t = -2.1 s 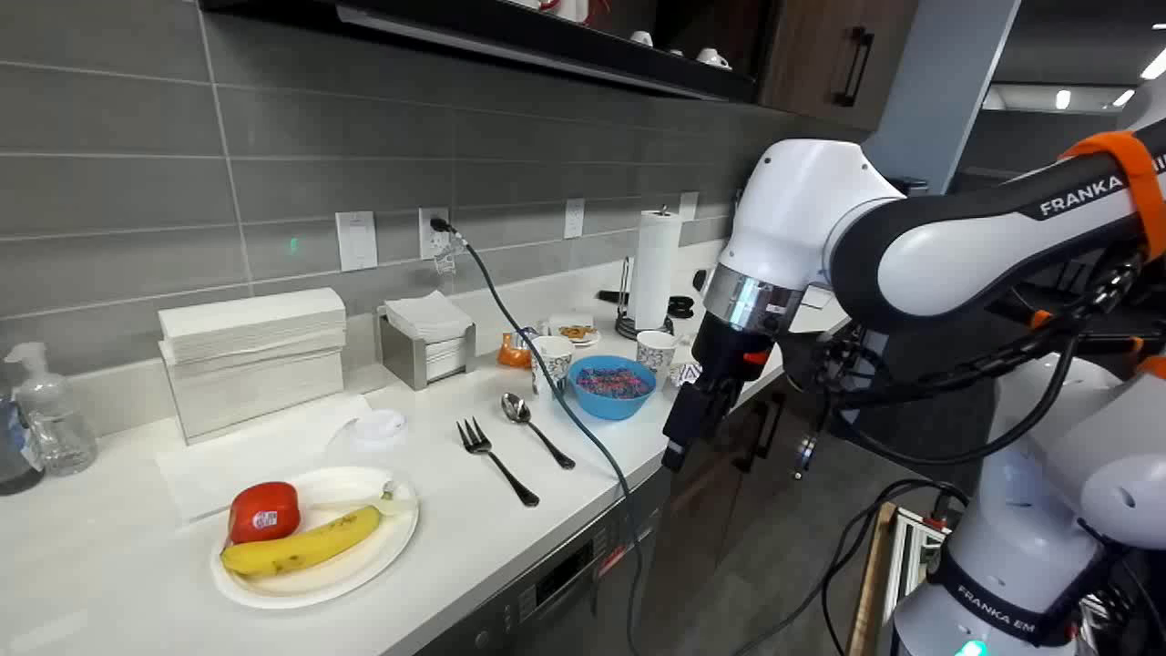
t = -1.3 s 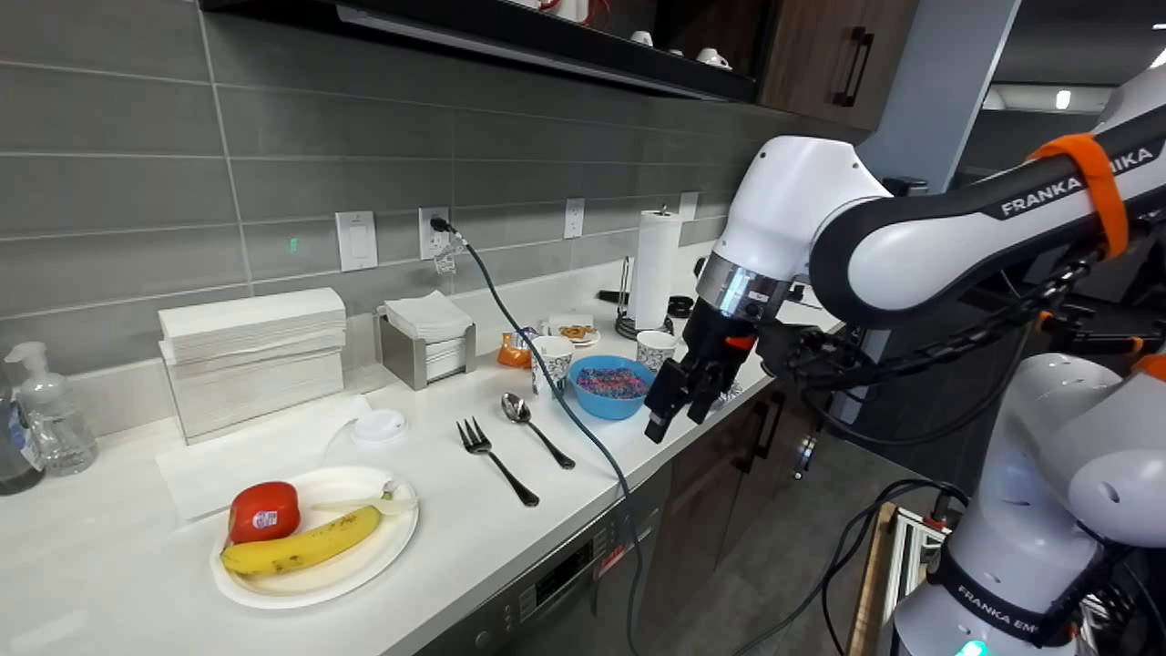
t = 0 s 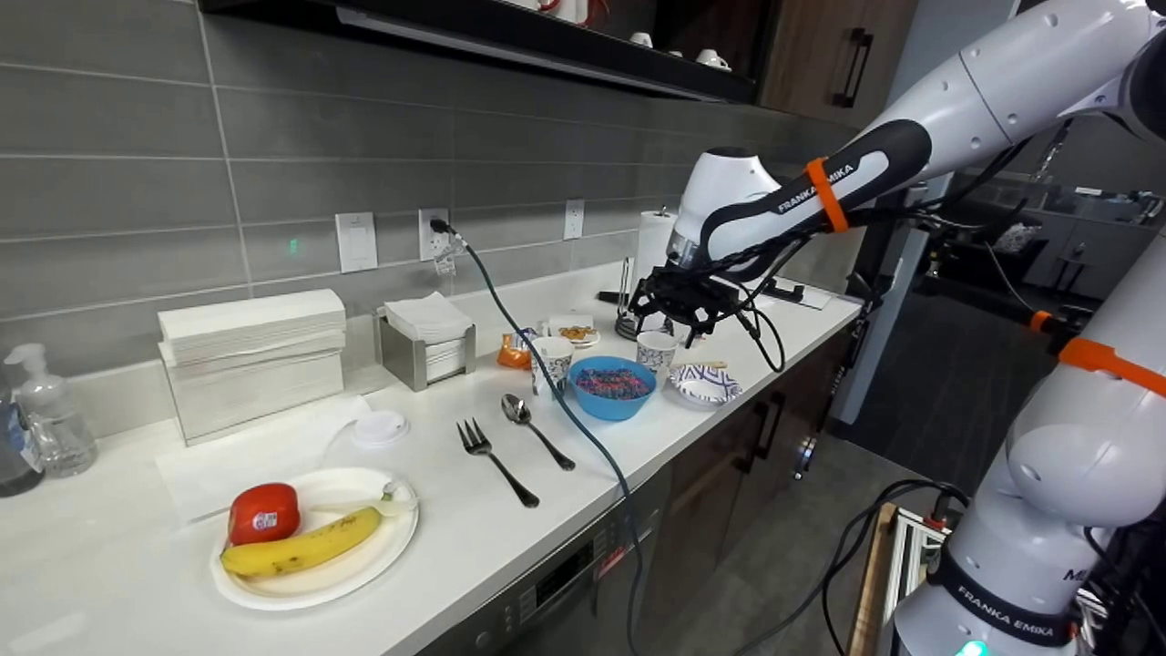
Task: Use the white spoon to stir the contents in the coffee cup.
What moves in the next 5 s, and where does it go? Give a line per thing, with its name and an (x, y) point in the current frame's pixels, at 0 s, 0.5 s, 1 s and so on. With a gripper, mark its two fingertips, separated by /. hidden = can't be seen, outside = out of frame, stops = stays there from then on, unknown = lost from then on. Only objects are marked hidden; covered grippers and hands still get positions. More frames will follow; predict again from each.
gripper: (685, 344)/(640, 332) (686, 345)/(641, 332) (692, 330)/(649, 318) (700, 331)/(659, 321) (698, 338)/(660, 328) (687, 339)/(657, 329) (678, 338)/(654, 329) (667, 336)/(660, 333) stops

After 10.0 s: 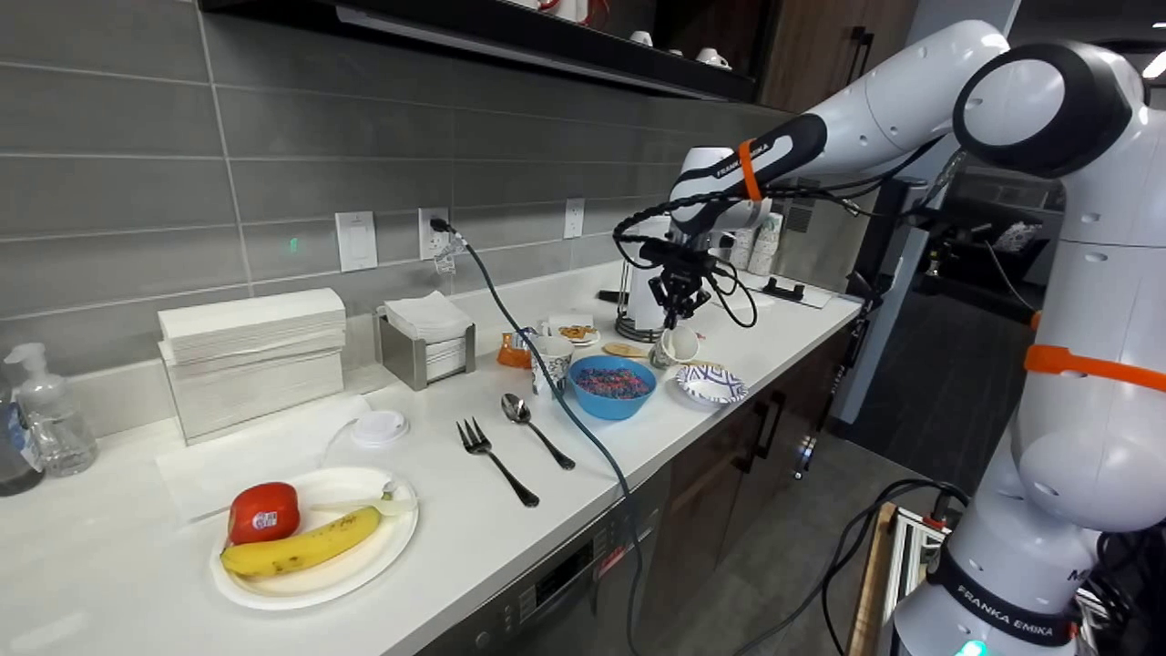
gripper: (673, 328)/(671, 328) (670, 326)/(668, 325) (664, 320)/(663, 319) (659, 306)/(658, 305) (666, 303)/(664, 302) (670, 303)/(669, 302) (677, 306)/(675, 305) (687, 312)/(676, 305) (691, 312)/(665, 296) (686, 302)/(666, 280) (687, 301)/(674, 278)

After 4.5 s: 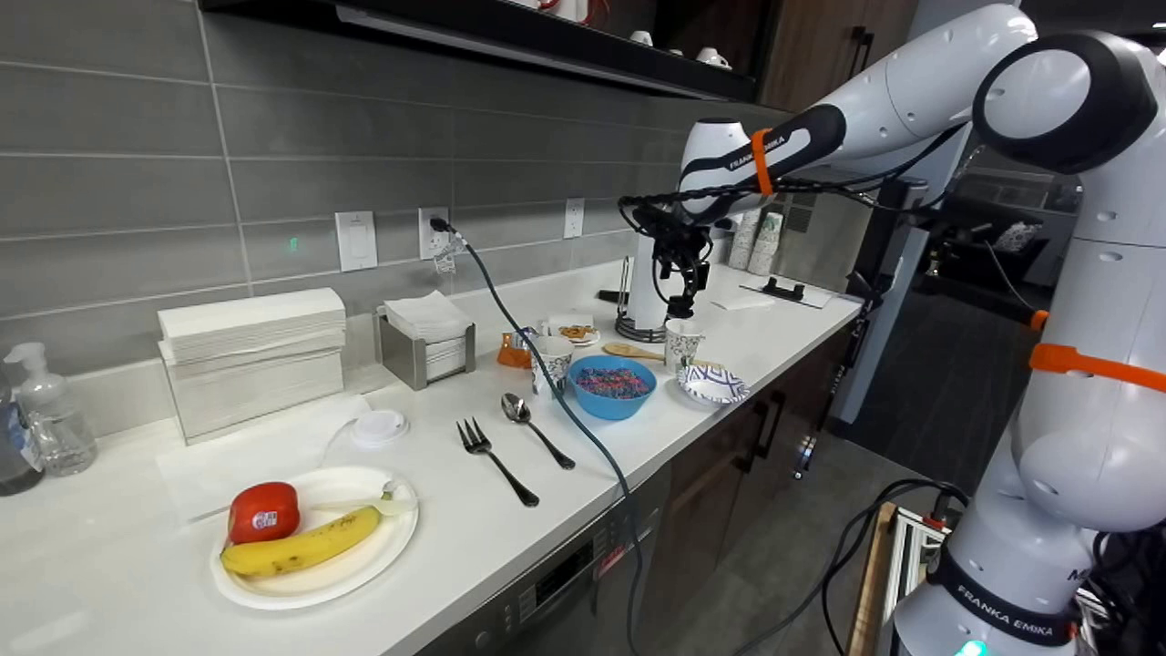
gripper: (686, 302)/(666, 280) (687, 301)/(675, 278) (690, 311)/(691, 286) (691, 327)/(696, 302) (686, 334)/(690, 309) (683, 340)/(689, 318) (678, 332)/(681, 323) (680, 329)/(682, 323) (688, 320)/(688, 319) stops

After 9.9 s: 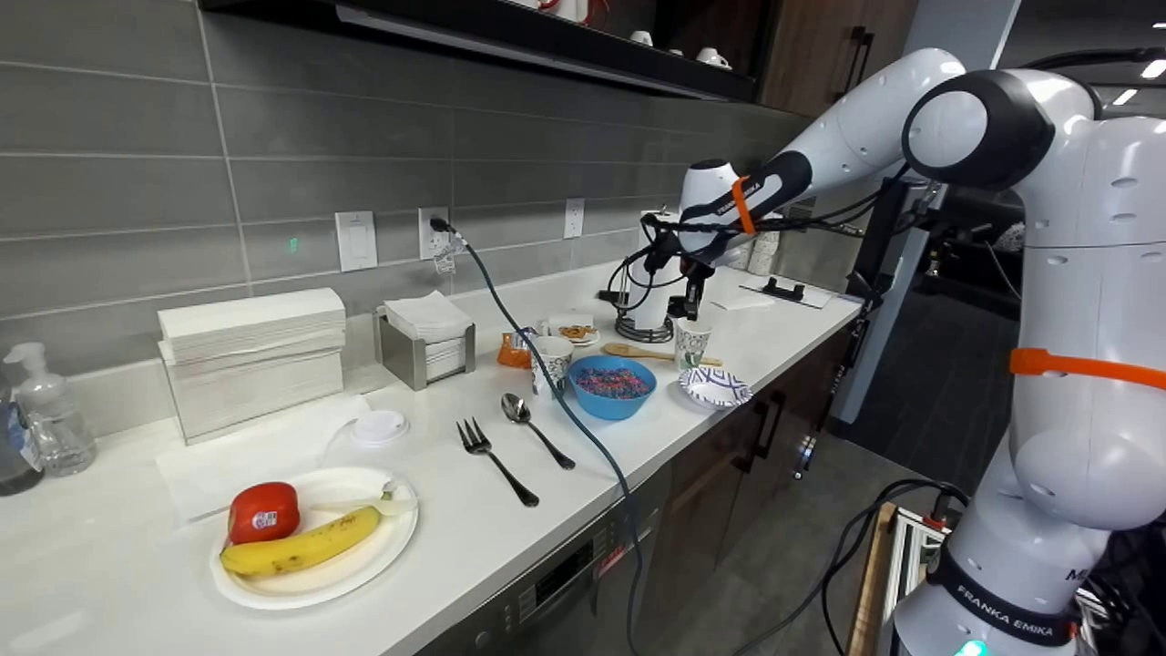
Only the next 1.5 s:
gripper: (693, 319)/(693, 318) (690, 324)/(690, 323) (690, 328)/(694, 318) (703, 324)/(717, 307)

